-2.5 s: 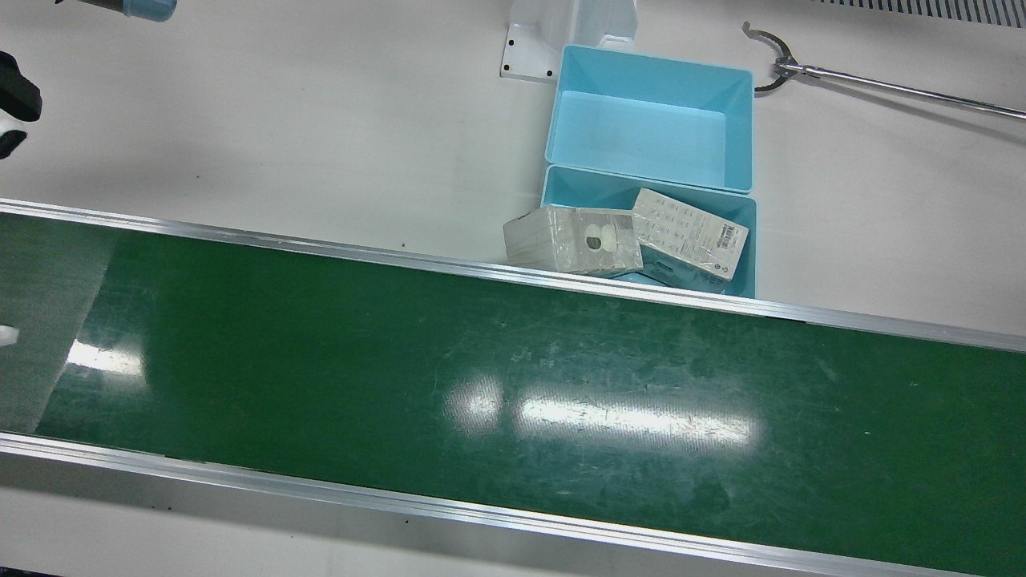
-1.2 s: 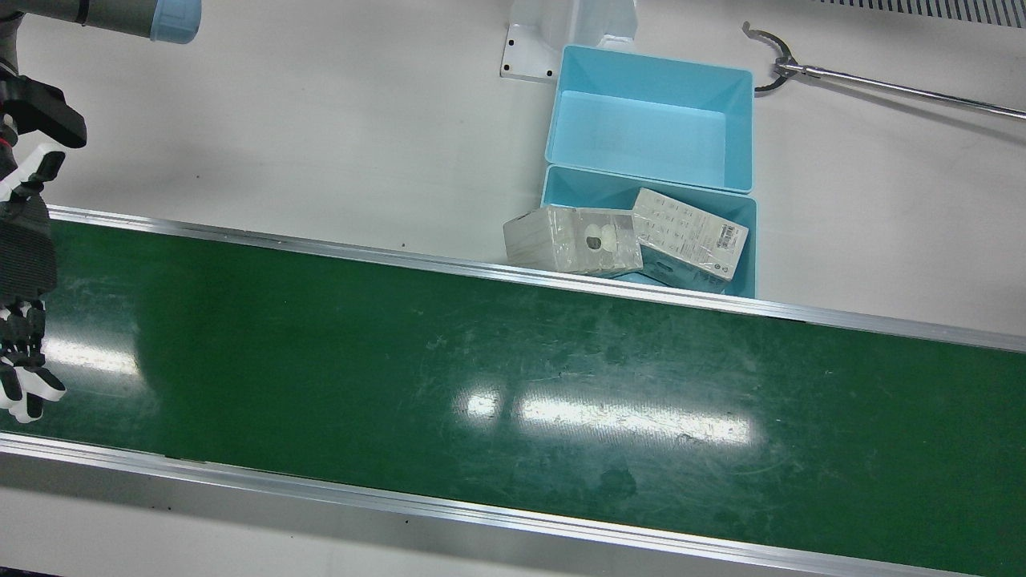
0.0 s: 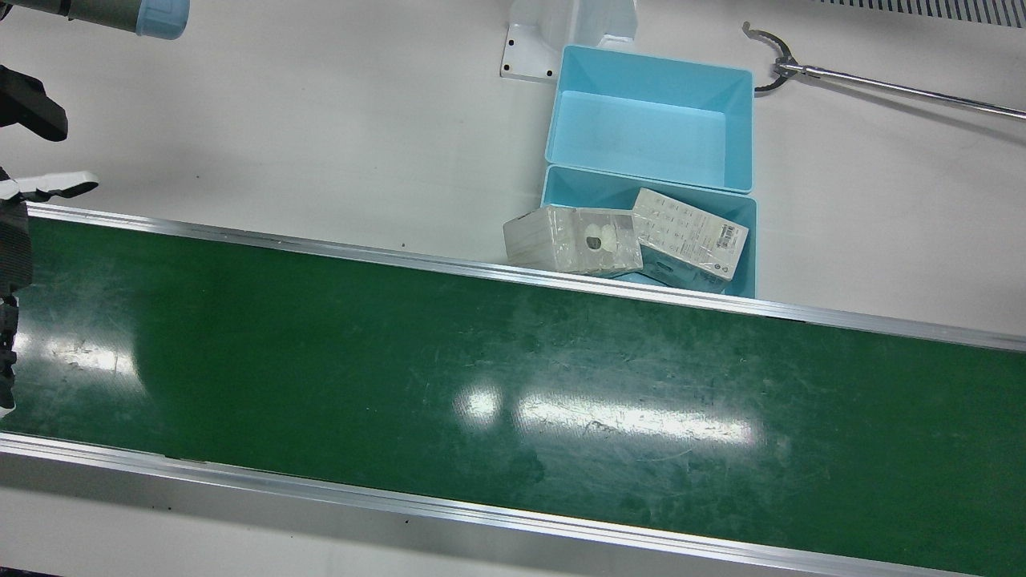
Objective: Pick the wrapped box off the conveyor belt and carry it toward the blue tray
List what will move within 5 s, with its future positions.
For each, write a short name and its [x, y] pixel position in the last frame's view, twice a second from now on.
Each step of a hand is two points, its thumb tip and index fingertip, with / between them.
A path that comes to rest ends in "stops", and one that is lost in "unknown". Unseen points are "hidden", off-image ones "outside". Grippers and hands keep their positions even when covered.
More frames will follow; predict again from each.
white plastic-wrapped box: hidden hidden hidden [1016, 451] [1005, 446] [988, 438] [971, 431] [943, 424] [912, 418] [879, 411] [838, 405]
white and black five-fingered robot hand: [98, 183]/[13, 407] [91, 176]/[17, 404] [83, 168]/[21, 401] [76, 163]/[20, 400] [74, 165]/[15, 399] [75, 166]/[17, 400] [77, 167]/[19, 401] [84, 168]/[30, 397] [93, 169]/[45, 393] [100, 170]/[57, 390] [97, 170]/[55, 396]

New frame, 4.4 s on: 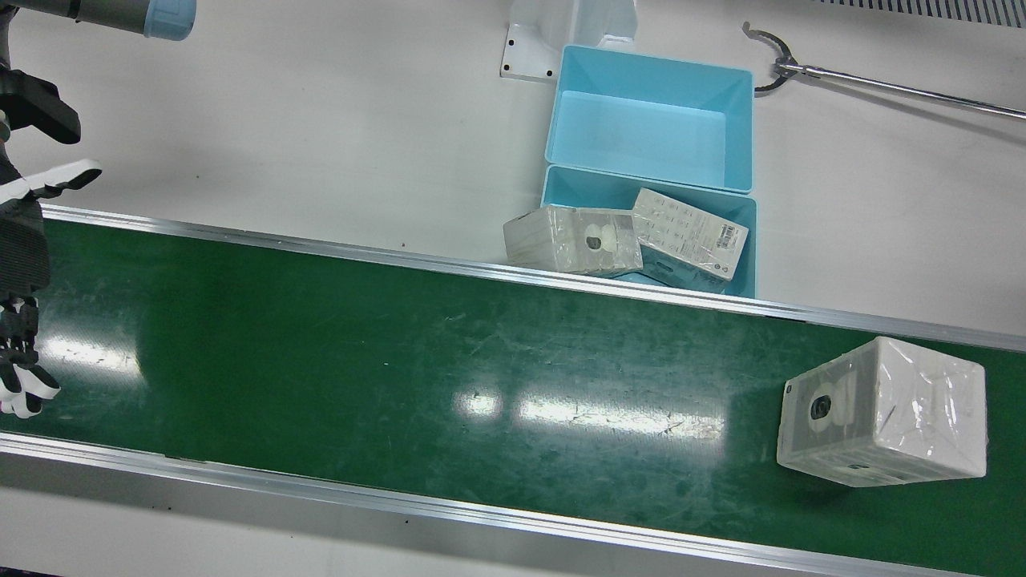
white plastic-wrapped box: [885, 412] [844, 406] [803, 400] [762, 394] [722, 389] [683, 383] [641, 377] [599, 371] [557, 365] [514, 359] [471, 353]
white and black five-fingered robot hand: [101, 170]/[58, 389] [98, 170]/[55, 395] [94, 170]/[52, 401] [92, 170]/[51, 402] [90, 169]/[49, 400] [88, 168]/[48, 398] [121, 181]/[84, 397] [156, 194]/[122, 397] [205, 207]/[175, 400] [281, 221]/[256, 408] [356, 236]/[338, 415]

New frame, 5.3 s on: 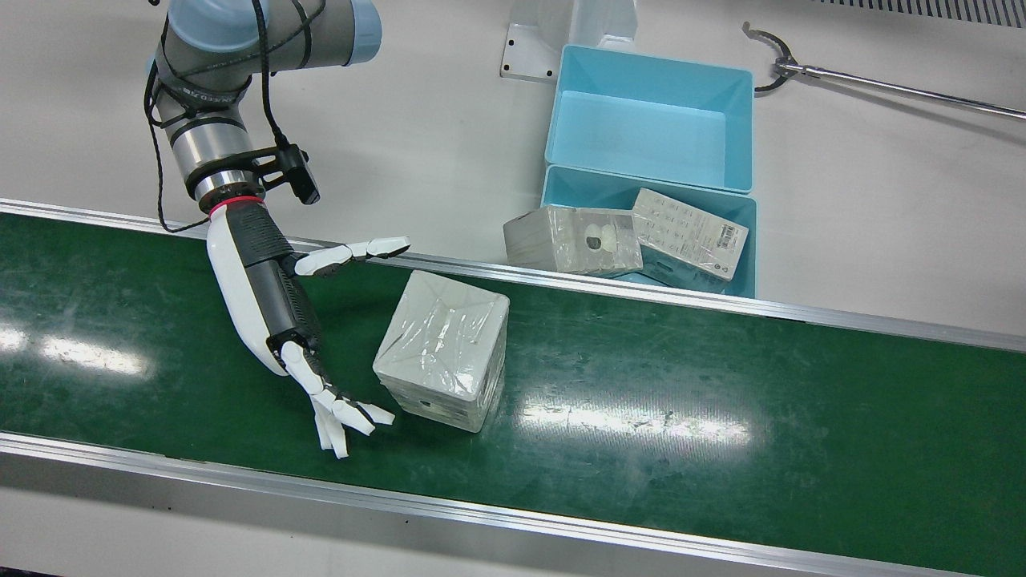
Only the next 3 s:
white plastic-wrapped box: [443, 349] [400, 344] [438, 279] [497, 197] [556, 116] [608, 153] [659, 225]
white and black five-fingered robot hand: [407, 245]/[393, 420] [390, 269]/[399, 411] [424, 211]/[440, 341] [471, 132]/[489, 255] [518, 53]/[539, 170] [578, 56]/[583, 186] [641, 82]/[625, 231]

